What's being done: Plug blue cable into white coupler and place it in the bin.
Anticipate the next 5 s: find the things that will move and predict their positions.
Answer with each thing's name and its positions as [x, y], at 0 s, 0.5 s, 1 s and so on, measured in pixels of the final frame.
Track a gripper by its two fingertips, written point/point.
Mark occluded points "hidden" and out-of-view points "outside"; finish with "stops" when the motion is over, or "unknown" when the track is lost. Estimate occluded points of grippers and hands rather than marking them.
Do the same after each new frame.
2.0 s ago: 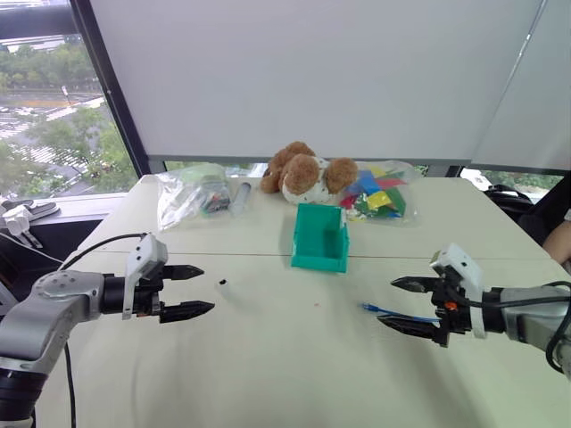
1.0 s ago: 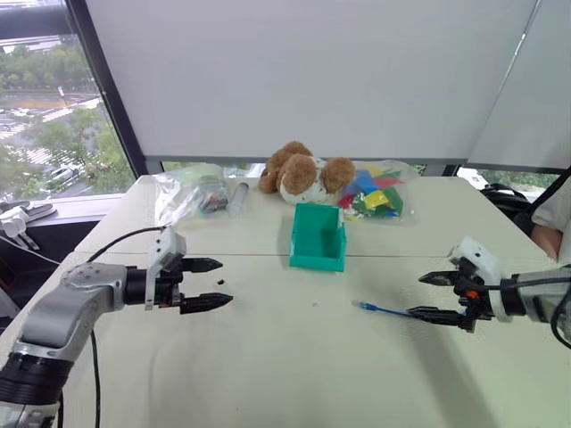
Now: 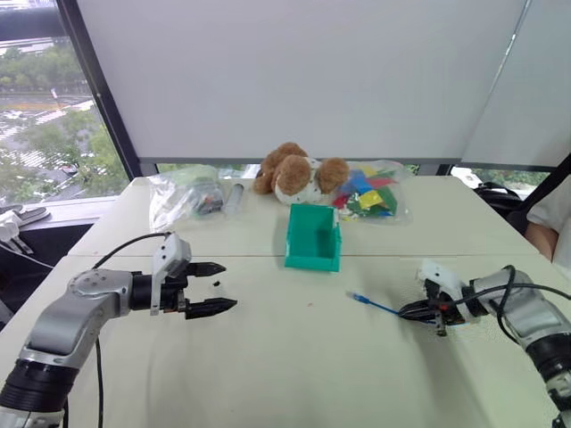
blue ethernet cable: [406, 316] [343, 332] [334, 333] [338, 333] [338, 333] [337, 324] [325, 276] [334, 260] [336, 264] [333, 264] [331, 256]
left gripper: [227, 269]/[237, 302] [230, 266]/[241, 300] [242, 281]/[251, 317] [275, 311]/[277, 353] [288, 316]/[290, 355] [289, 324]/[290, 331] [282, 284]/[283, 289] [288, 270]/[289, 276] [291, 276]/[291, 282] [288, 277]/[291, 288] [264, 270]/[274, 290]
right gripper: [399, 311]/[398, 316] [338, 331]/[338, 335] [327, 332]/[327, 336] [344, 291]/[346, 334] [352, 292]/[350, 336] [355, 290]/[349, 330] [339, 286]/[323, 305] [302, 279]/[294, 280] [292, 266]/[288, 269] stops

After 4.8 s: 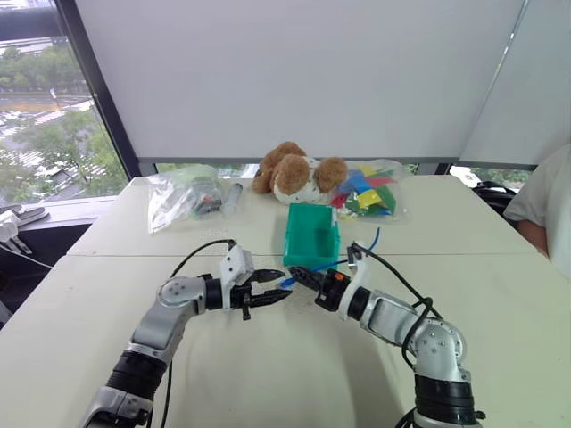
blue ethernet cable: [332, 264] [330, 245] [327, 232] [325, 231] [328, 233] [333, 237] [327, 251] [321, 263] [320, 266] stops
white coupler: hidden hidden [217, 289] [217, 288] [229, 294] [280, 322] [302, 333] stops
left gripper: [285, 274]/[293, 292] [231, 264]/[245, 287] [204, 265]/[220, 291] [214, 279]/[225, 295] [229, 292]/[238, 299] [281, 320]/[288, 332] [302, 331]/[308, 345] stops
right gripper: [291, 267]/[288, 269] [288, 263]/[286, 267] [281, 260]/[281, 265] [278, 261]/[278, 265] [282, 264]/[282, 268] [291, 279]/[291, 283] [291, 299]/[292, 304] [290, 309]/[290, 315] [291, 313]/[291, 319] [292, 318]/[294, 324] [292, 319]/[294, 324]

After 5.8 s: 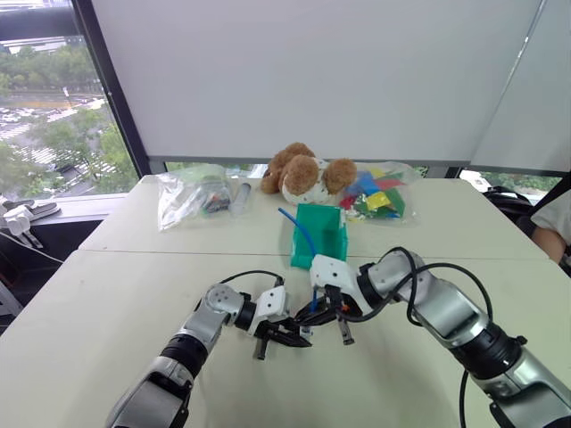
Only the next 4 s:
blue ethernet cable: [315, 266] [314, 266] [309, 265] [308, 266] [309, 268] [329, 223] [354, 167] [348, 182] [343, 187]
white coupler: [306, 334] [306, 334] [306, 334] [306, 335] [306, 336] [307, 289] [313, 226] [321, 234] [321, 229]
left gripper: [306, 331]/[312, 345] [306, 331]/[312, 345] [306, 331]/[313, 345] [306, 331]/[313, 346] [305, 331]/[313, 347] [276, 305]/[287, 330] [240, 277]/[254, 305] [233, 272]/[251, 297] [227, 267]/[246, 291]
right gripper: [294, 319]/[295, 325] [293, 319]/[295, 325] [291, 320]/[294, 325] [292, 321]/[294, 326] [292, 323]/[294, 328] [299, 272]/[301, 277] [310, 207]/[312, 212] [313, 218]/[321, 223] [368, 191]/[350, 213]

